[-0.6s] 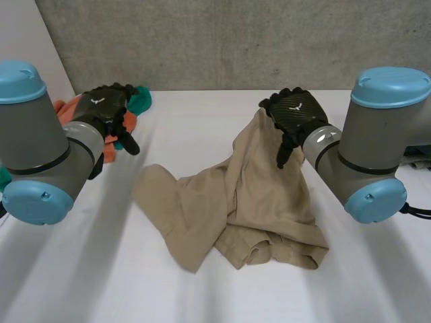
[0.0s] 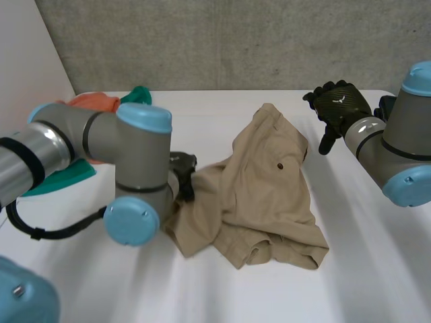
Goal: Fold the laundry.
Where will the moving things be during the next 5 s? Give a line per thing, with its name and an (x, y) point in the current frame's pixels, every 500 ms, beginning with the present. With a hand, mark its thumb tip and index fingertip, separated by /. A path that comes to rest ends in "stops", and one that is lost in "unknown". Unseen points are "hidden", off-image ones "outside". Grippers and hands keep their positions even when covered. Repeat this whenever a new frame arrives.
khaki shorts: (249, 194) (227, 177) (204, 160) (190, 153) (199, 138) (311, 175) (303, 190) (303, 189) (256, 157) (191, 115) (194, 116)
left black robot hand: (189, 198)/(194, 161) (188, 207)/(197, 162) (187, 215)/(200, 163) (187, 216)/(194, 168) (160, 127)/(169, 112) outside (222, 237)/(234, 180) (255, 250)/(262, 194) (192, 161)/(199, 128) outside outside
right black robot hand: (323, 151)/(305, 98) (302, 162)/(279, 120) (282, 173)/(253, 141) (264, 170)/(239, 148) (298, 103)/(285, 91) (327, 44)/(313, 36) (305, 76)/(292, 67) (300, 76)/(288, 65) (323, 61)/(312, 49) outside outside

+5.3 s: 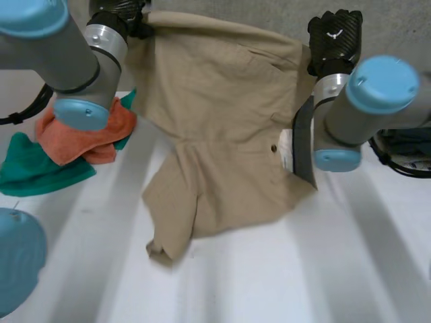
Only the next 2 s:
khaki shorts: (220, 131) (214, 164) (214, 164) (216, 158) (218, 154)
left black robot hand: (149, 32)/(150, 17) (153, 104)/(161, 35) (153, 263)/(170, 221) (153, 228)/(166, 201) (154, 200)/(163, 184)
right black robot hand: (312, 70)/(312, 44) (298, 135)/(272, 80) (306, 196)/(275, 169) (303, 191)/(277, 168) (300, 187)/(279, 168)

